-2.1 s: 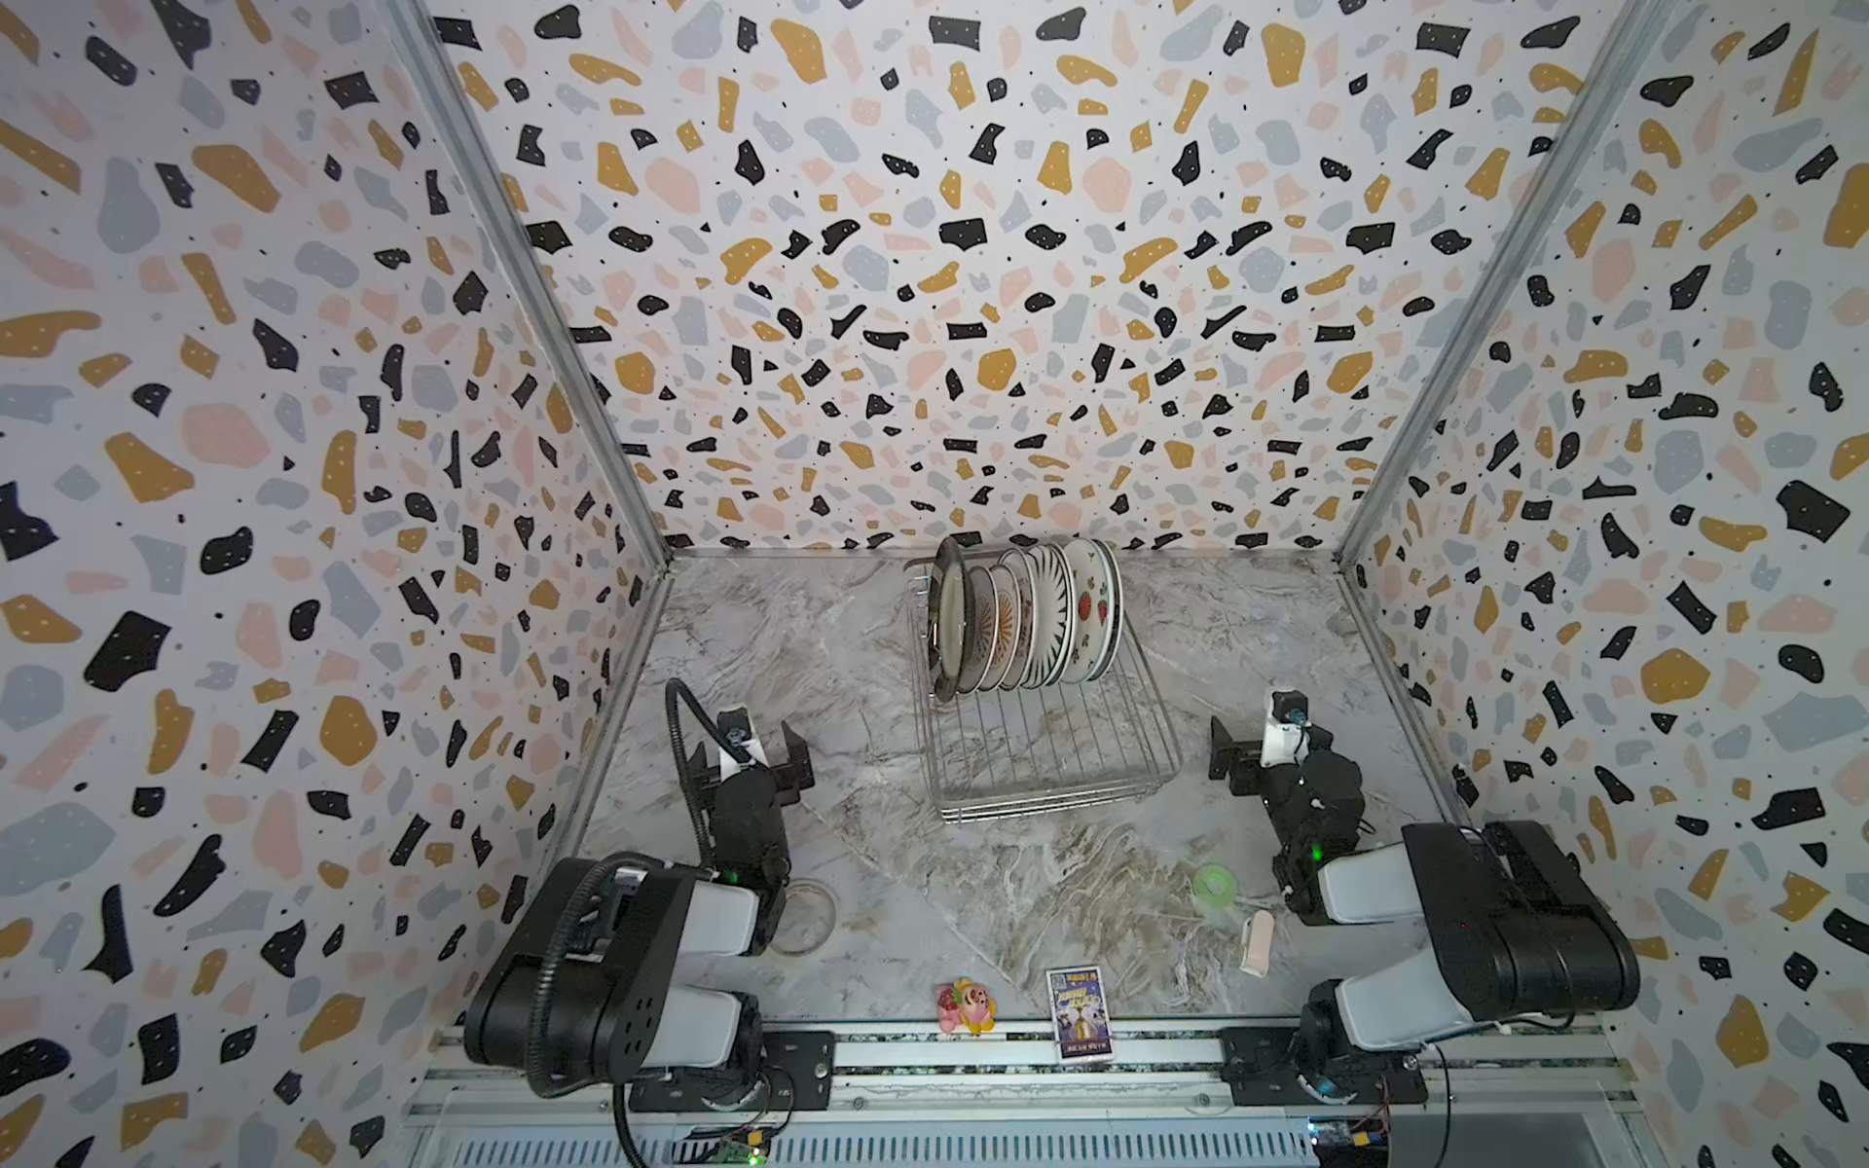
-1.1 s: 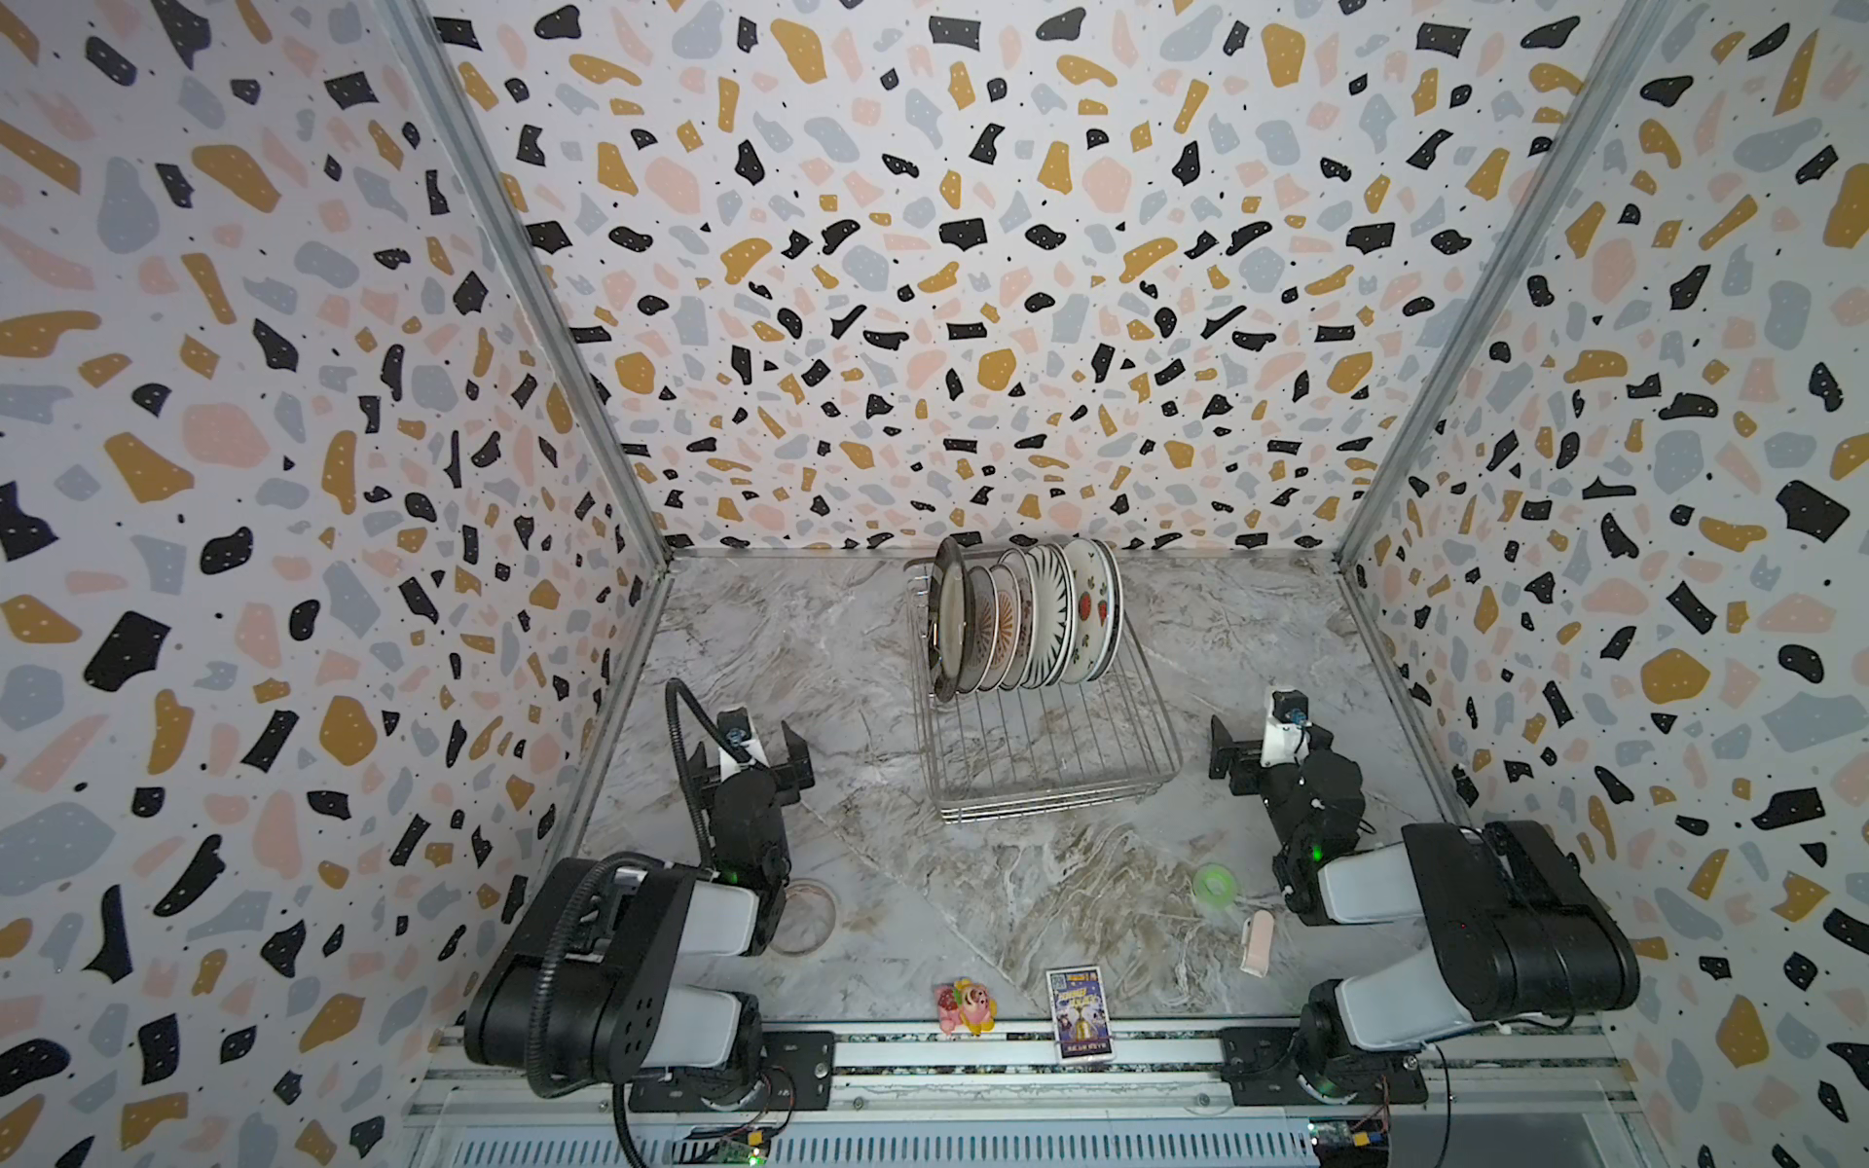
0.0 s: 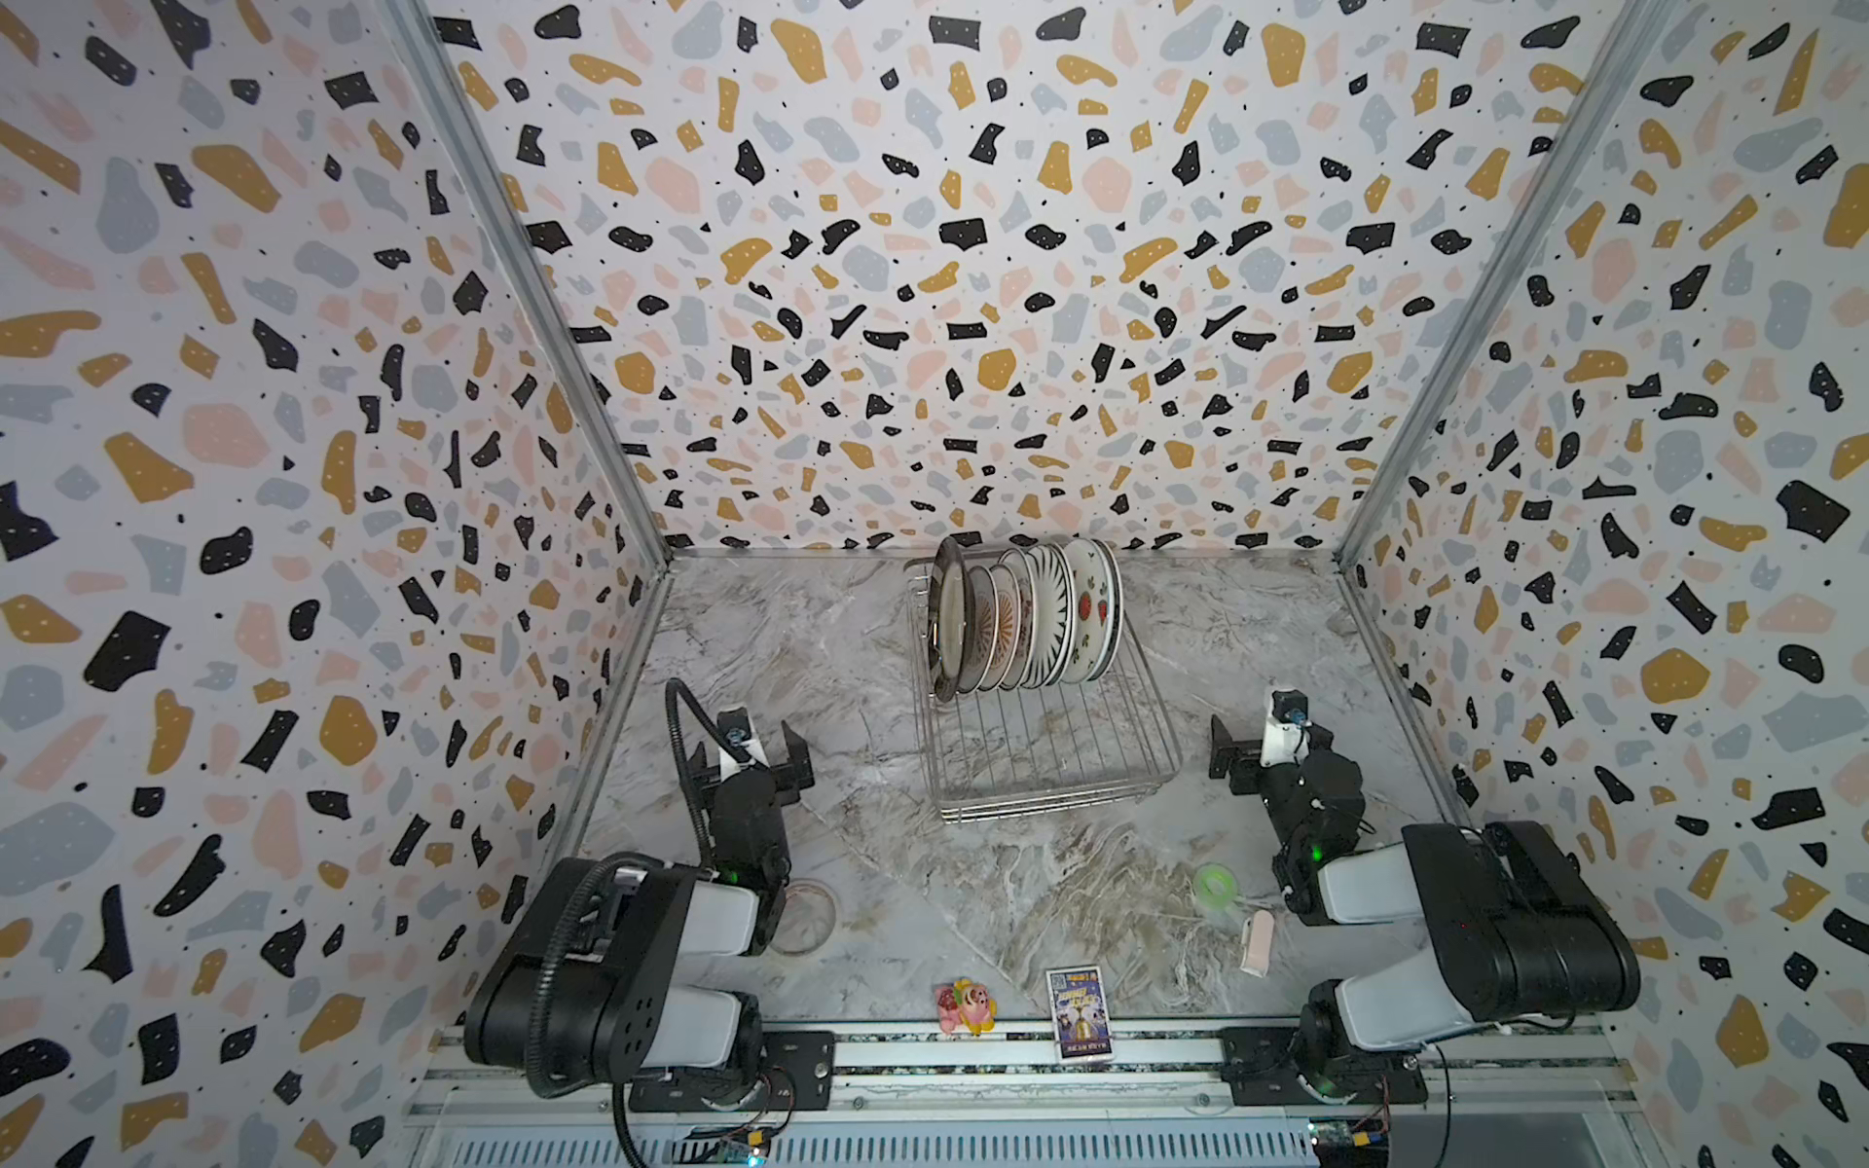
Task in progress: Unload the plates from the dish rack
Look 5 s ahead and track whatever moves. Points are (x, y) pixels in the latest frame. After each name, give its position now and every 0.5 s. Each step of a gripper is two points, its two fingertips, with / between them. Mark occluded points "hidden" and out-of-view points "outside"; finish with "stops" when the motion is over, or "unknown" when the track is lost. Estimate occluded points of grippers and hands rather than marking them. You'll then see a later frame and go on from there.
robot's left gripper: (705, 743)/(783, 726) (689, 717)/(772, 695) (714, 704)/(771, 676) (774, 680)/(824, 659) (820, 679)/(875, 667) stops
robot's right gripper: (1214, 720)/(1286, 715) (1220, 699)/(1298, 689) (1241, 681)/(1306, 687) (1117, 622)/(1173, 616) (1020, 611)/(1087, 589) (936, 601)/(987, 588) (946, 593)/(970, 588) (963, 588)/(970, 587) (961, 585)/(968, 583) (951, 587)/(958, 584) (946, 579)/(952, 576)

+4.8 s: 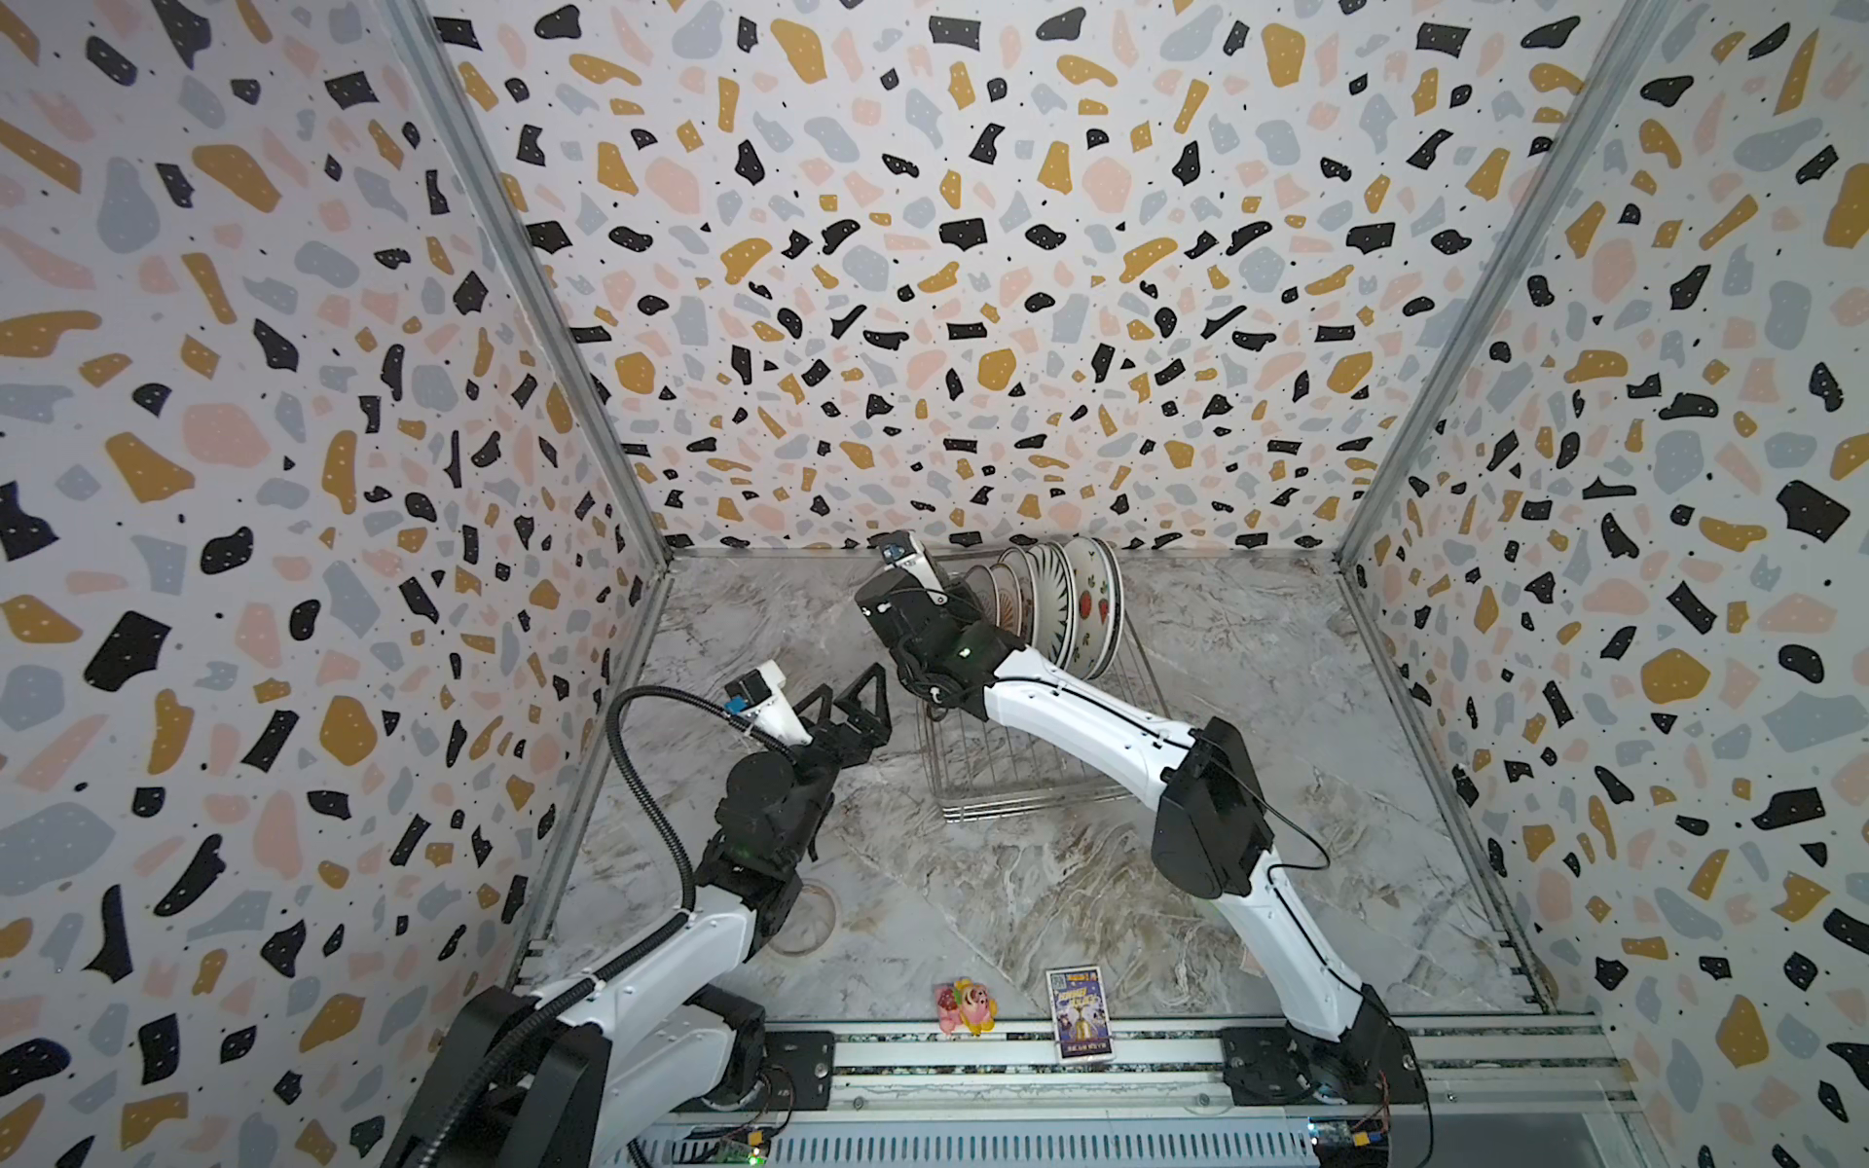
dark-rimmed cream plate: (946, 616) (949, 607) (984, 622) (1056, 643) (1046, 668) (1043, 677) (1030, 685) (1020, 689) (1017, 709) (987, 693) (932, 672)
robot's left gripper: (829, 687)/(880, 669) (832, 689)/(882, 671) (843, 683)/(893, 673) (889, 701)/(931, 708) (934, 710)/(971, 716) (973, 706)/(995, 709) (969, 705)/(975, 704) (962, 708)/(965, 706) (959, 726)/(962, 724) (938, 716)/(941, 714) (873, 699)/(875, 697)
robot's right gripper: (942, 586)/(949, 584) (958, 554)/(965, 551) (1022, 587)/(1029, 585) (1118, 613)/(1123, 613) (1104, 633)/(1106, 633) (1096, 640)/(1098, 640) (1081, 650)/(1083, 649) (1068, 650)/(1073, 650) (1051, 652)/(1075, 645) (1079, 630)/(1110, 620) (1047, 659)/(1090, 637)

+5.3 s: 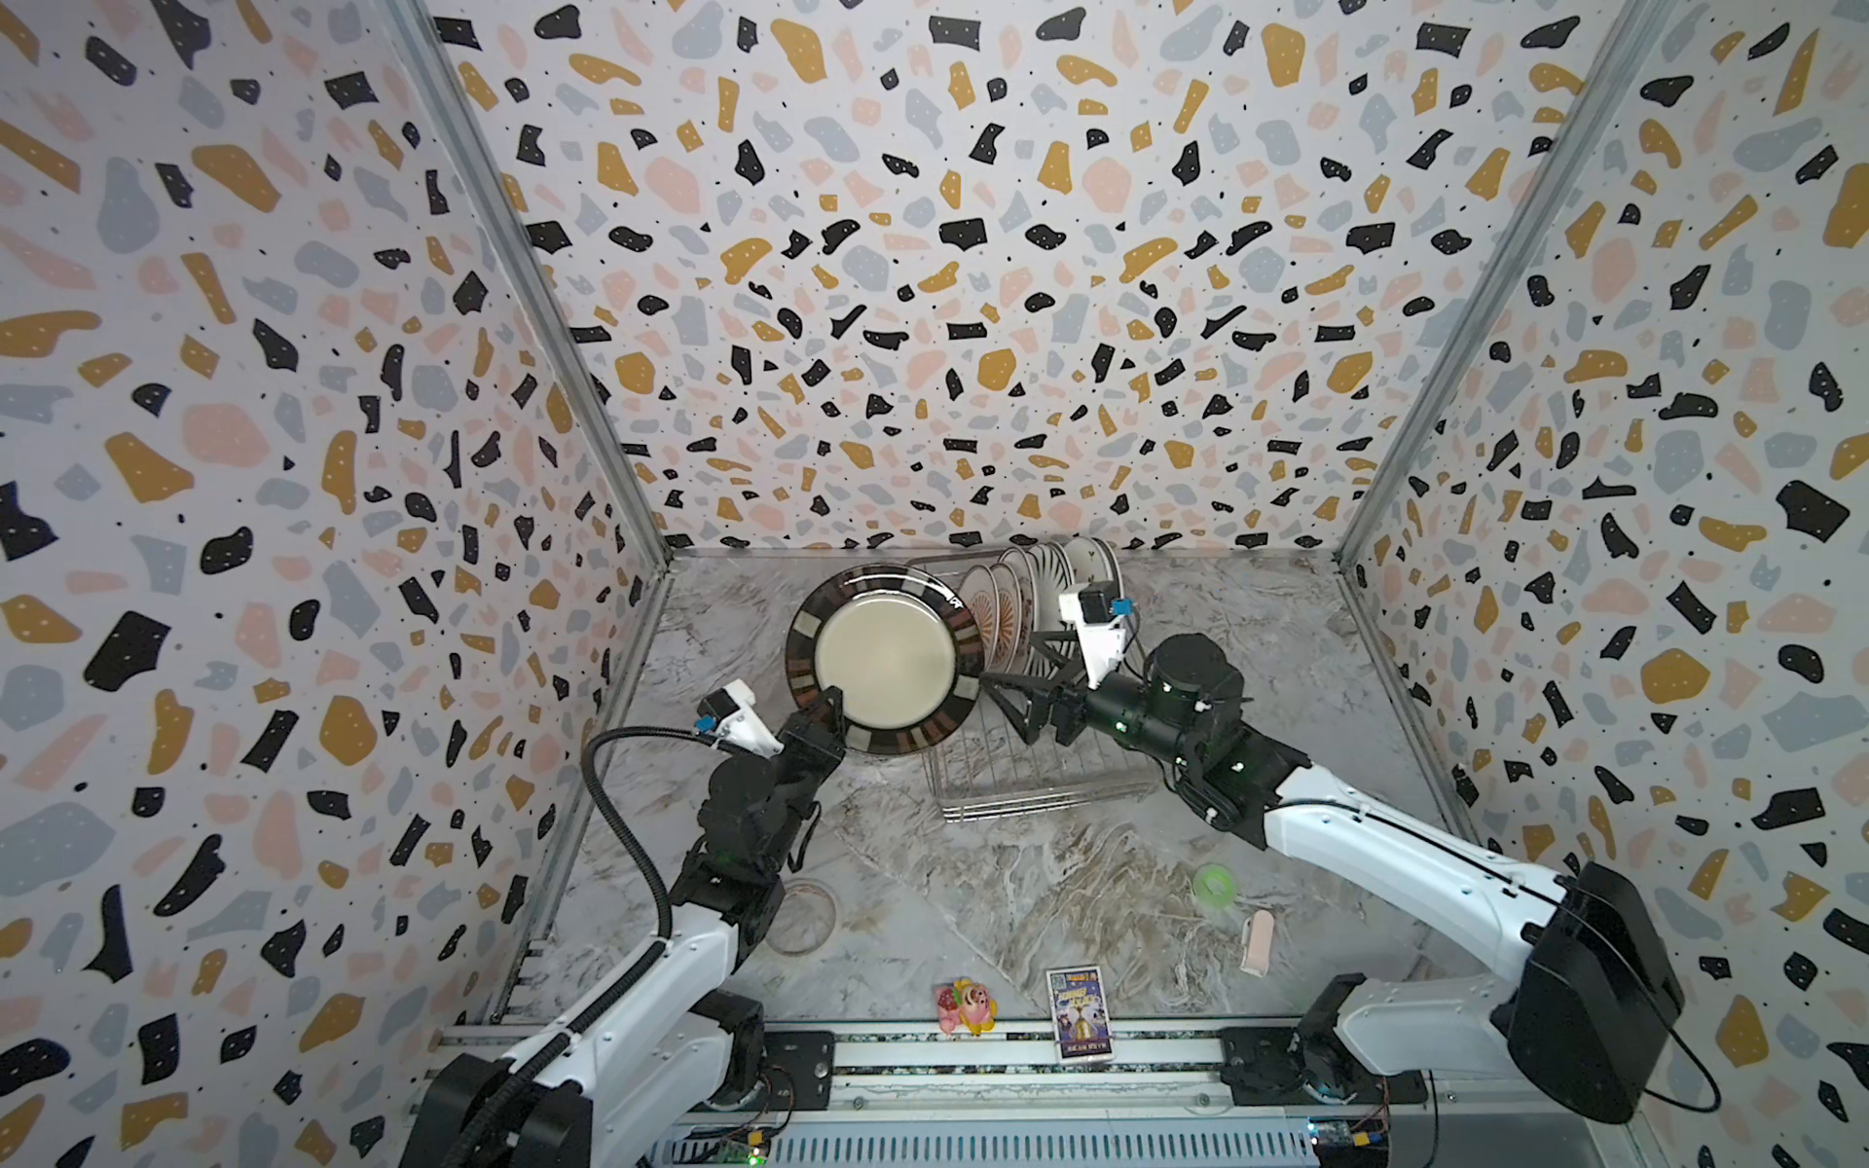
dark-rimmed cream plate: (885, 660) (826, 674) (789, 695) (781, 715) (779, 709) stops
robot's left gripper: (833, 693)/(836, 690) (778, 715)/(780, 711) (757, 741)/(758, 736) (747, 765)/(748, 760) (752, 750)/(752, 745) (757, 734)/(758, 726) (751, 734)/(753, 718) (743, 749)/(750, 705) (720, 755)/(733, 691) (689, 753)/(704, 688) (774, 709)/(815, 665)
robot's right gripper: (982, 677)/(1030, 639) (908, 707)/(961, 660) (858, 715)/(909, 663) (824, 722)/(872, 670) (816, 726)/(863, 675) (815, 720)/(862, 670) (812, 715)/(859, 666) (810, 713)/(857, 664) (810, 719)/(857, 668) (834, 689)/(891, 636) (968, 648)/(1036, 612)

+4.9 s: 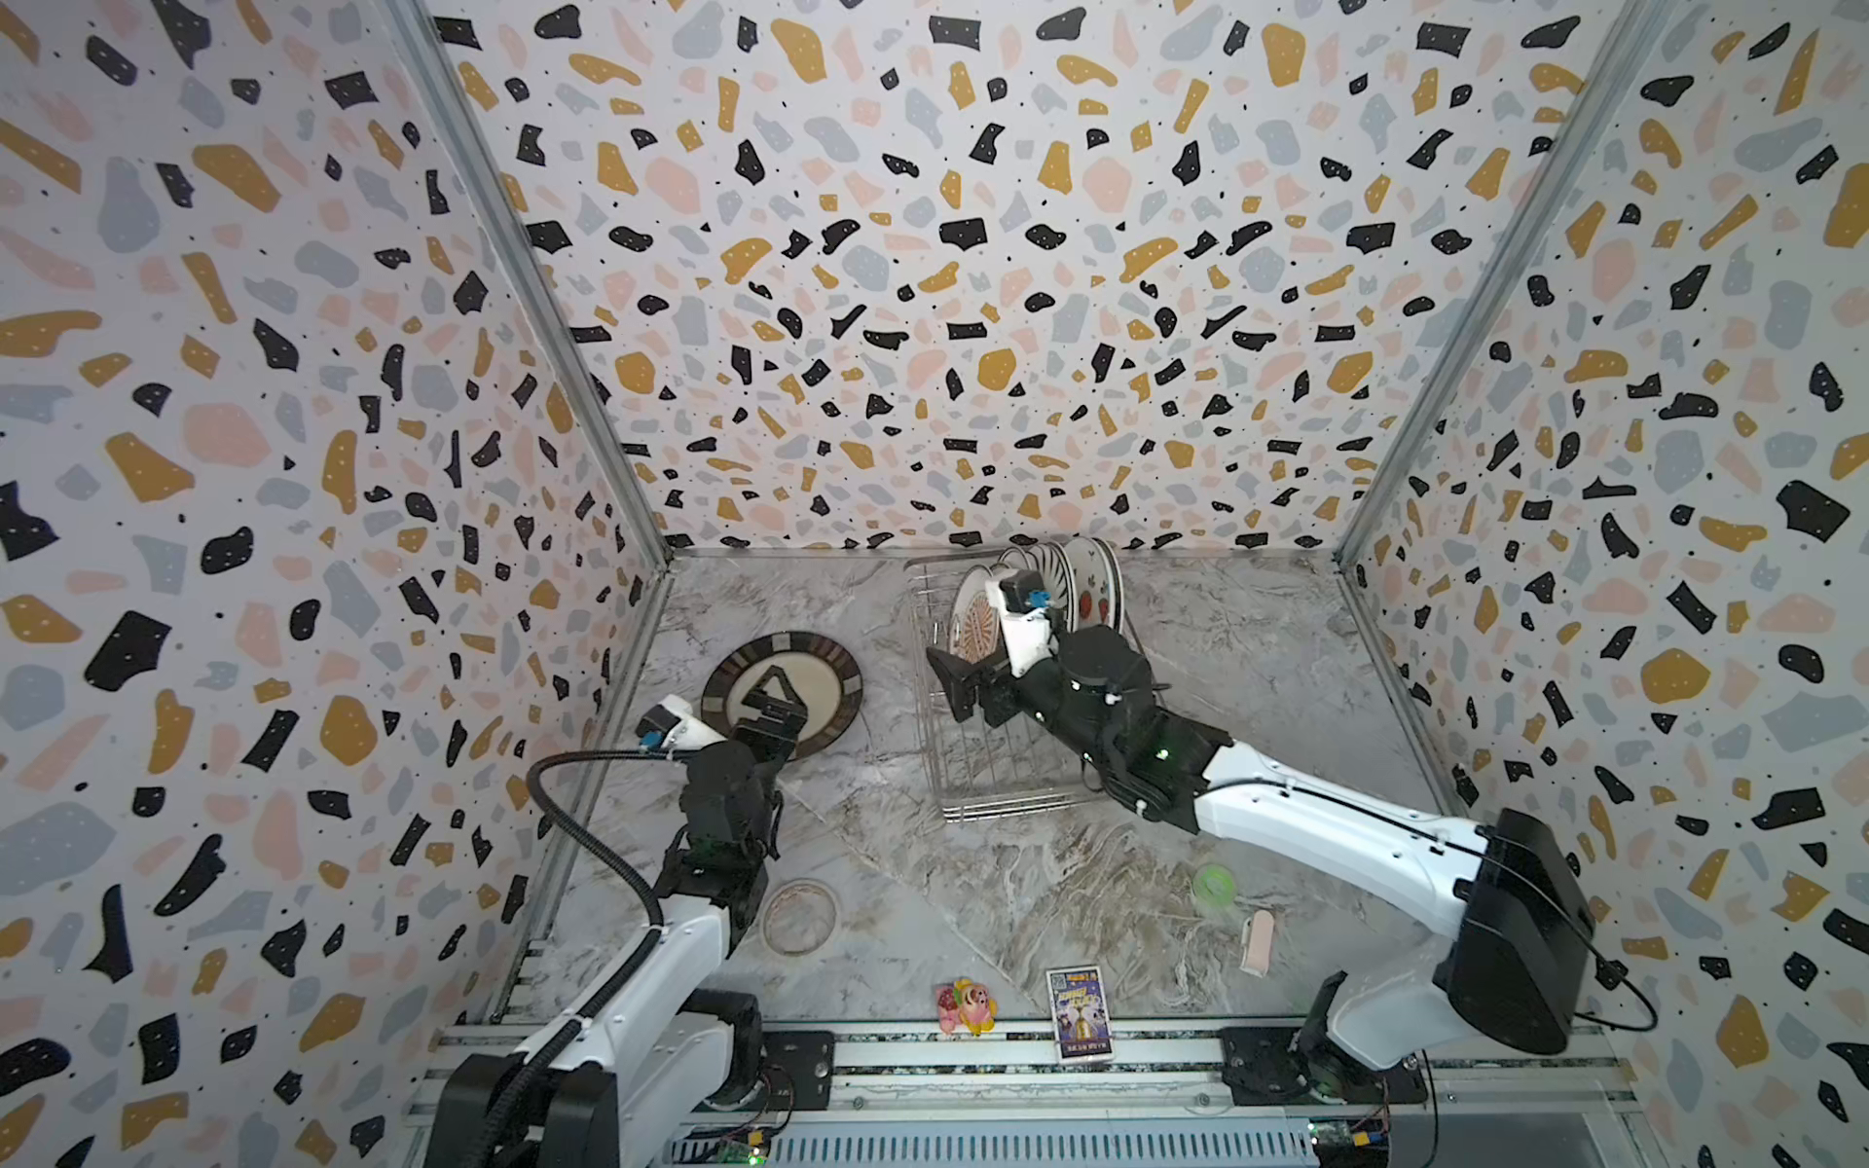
robot's left gripper: (747, 720)/(779, 670) (865, 692)/(920, 685) (924, 703)/(980, 714) (944, 694)/(1000, 707) stops
robot's right gripper: (933, 650)/(1002, 612) (1018, 608)/(1086, 585) (1012, 584)/(1042, 576) (1049, 577)/(1067, 573) (1055, 585)/(1069, 582) (1056, 586)/(1068, 584) (1053, 584)/(1065, 582) (1038, 609)/(1048, 607) (1043, 626)/(1054, 623) (1057, 640)/(1070, 638) (1056, 650)/(1068, 648)

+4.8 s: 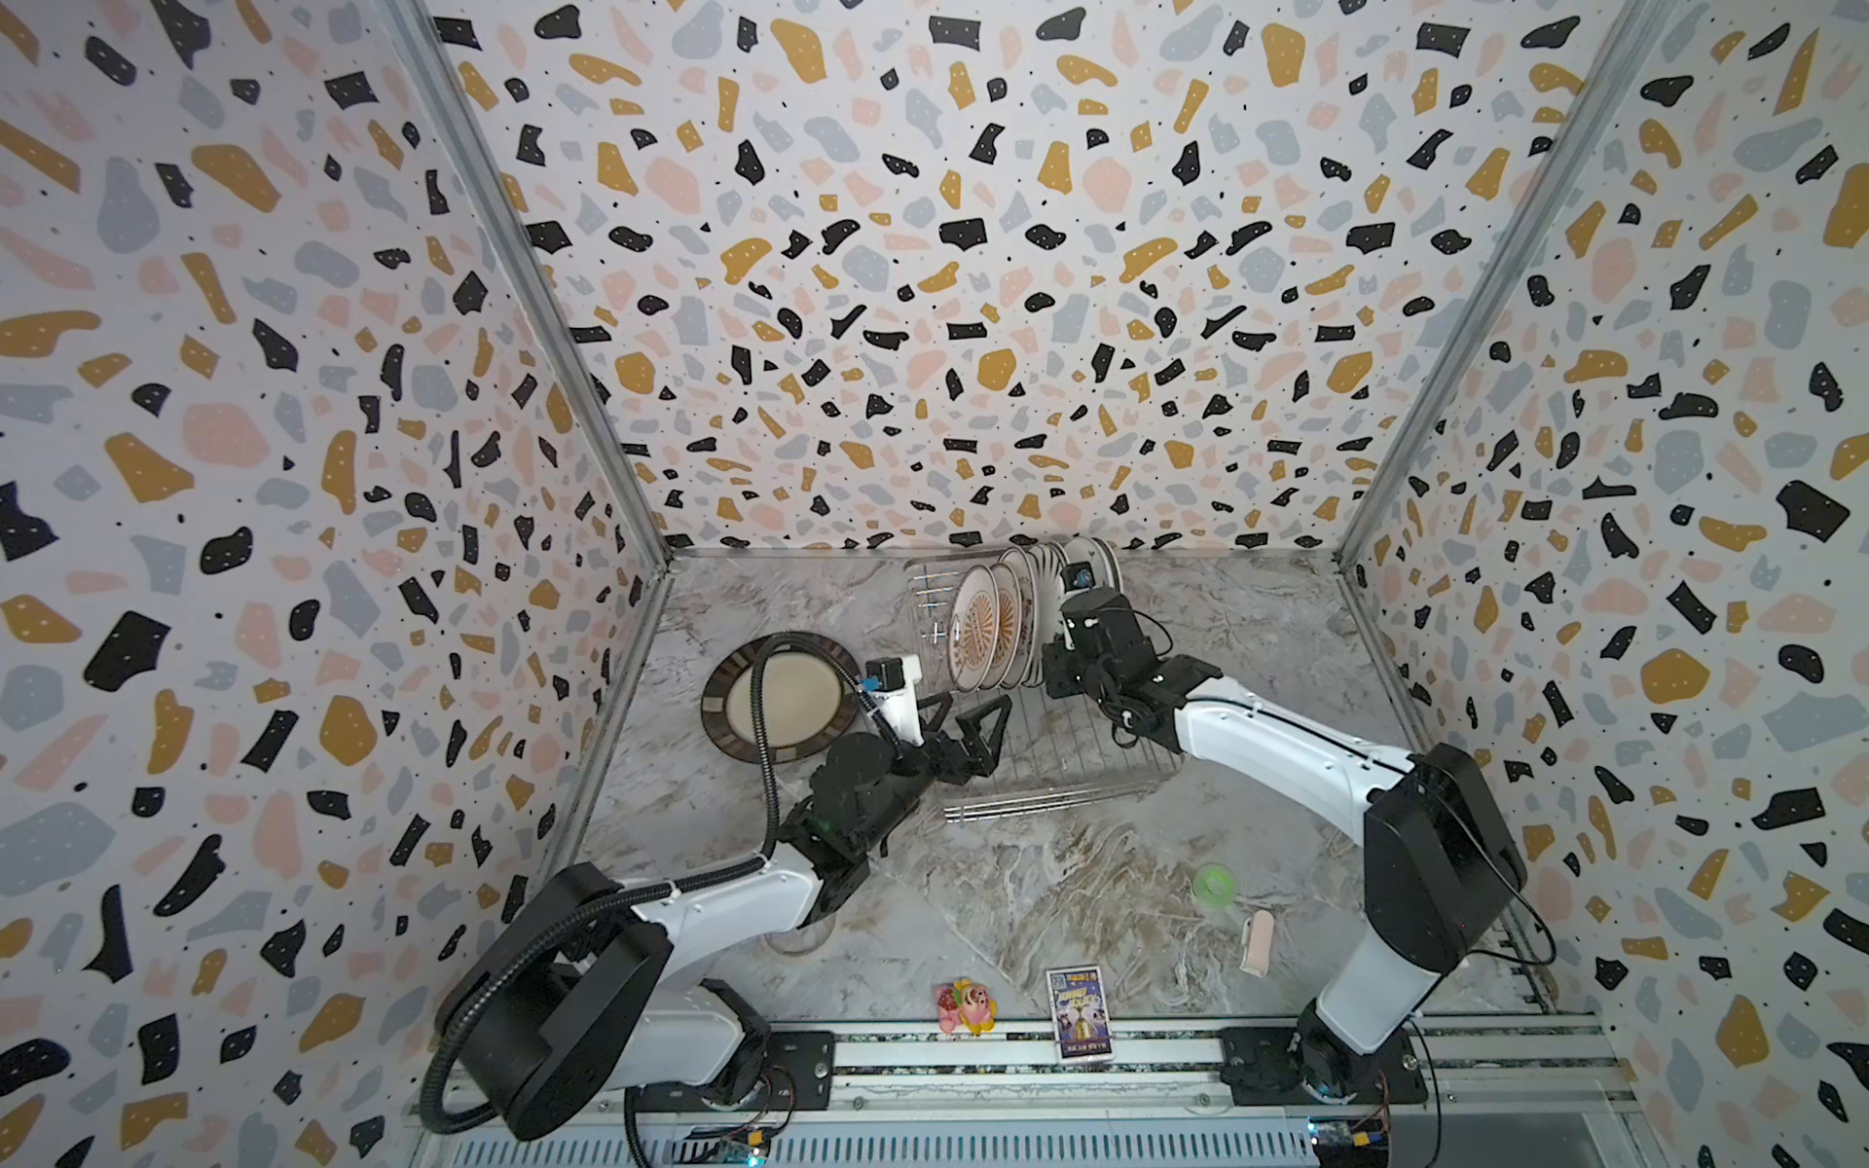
white plate with dark radial stripes: (1046, 613) (1046, 610) (1043, 607) (1043, 607) (1041, 607) (1040, 607) (1042, 606) (1049, 601) (1056, 596) (1083, 613) (1110, 652)
robot's right gripper: (1056, 645)/(1069, 643) (1053, 648)/(1068, 645) (1046, 635)/(1061, 633) (1040, 620)/(1060, 617) (1045, 611)/(1061, 610) (1048, 605)/(1058, 605) (1047, 604)/(1056, 603) (1056, 600)/(1065, 599) (1081, 591)/(1091, 590) (1110, 610)/(1120, 609) (1155, 641)/(1165, 641)

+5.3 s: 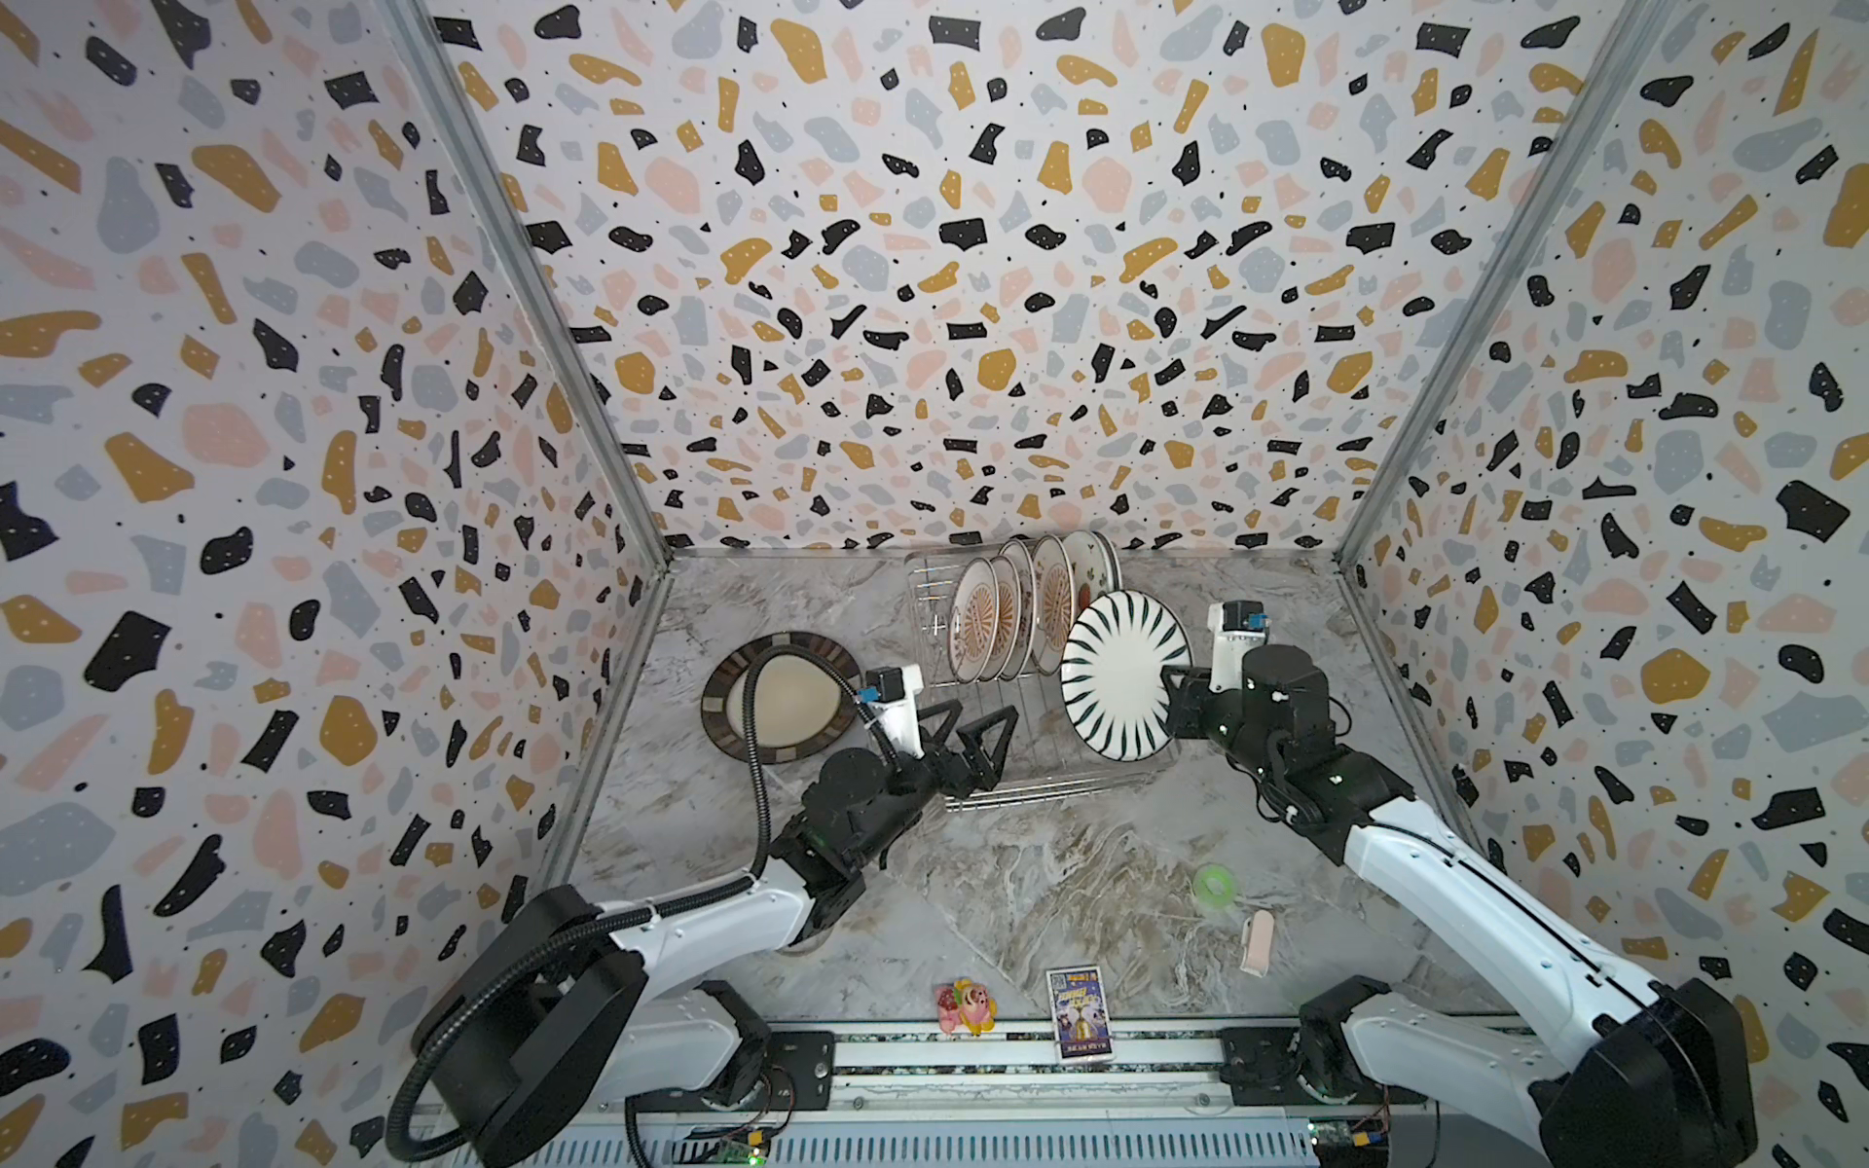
white plate with dark radial stripes: (1124, 675) (1092, 679) (1057, 680) (1041, 689) (1033, 691) (1029, 698) (1020, 703) (1002, 697) (962, 685) (896, 673) (847, 672)
robot's left gripper: (964, 705)/(1017, 715) (979, 713)/(1025, 727) (980, 701)/(1011, 711) (994, 706)/(1002, 706) (982, 707)/(985, 706) (980, 712)/(983, 710) (973, 722)/(976, 720) (960, 716)/(963, 713) (922, 708)/(924, 705) (858, 701)/(860, 696) (793, 713)/(794, 708)
robot's right gripper: (1163, 670)/(1172, 671) (1140, 673)/(1146, 674) (1103, 672)/(1107, 672) (1093, 679)/(1096, 679) (1080, 679)/(1082, 679) (1072, 686)/(1079, 685) (1063, 688)/(1088, 681) (1068, 682)/(1099, 676) (1059, 681)/(1097, 667) (961, 696)/(1011, 656) (879, 703)/(931, 658)

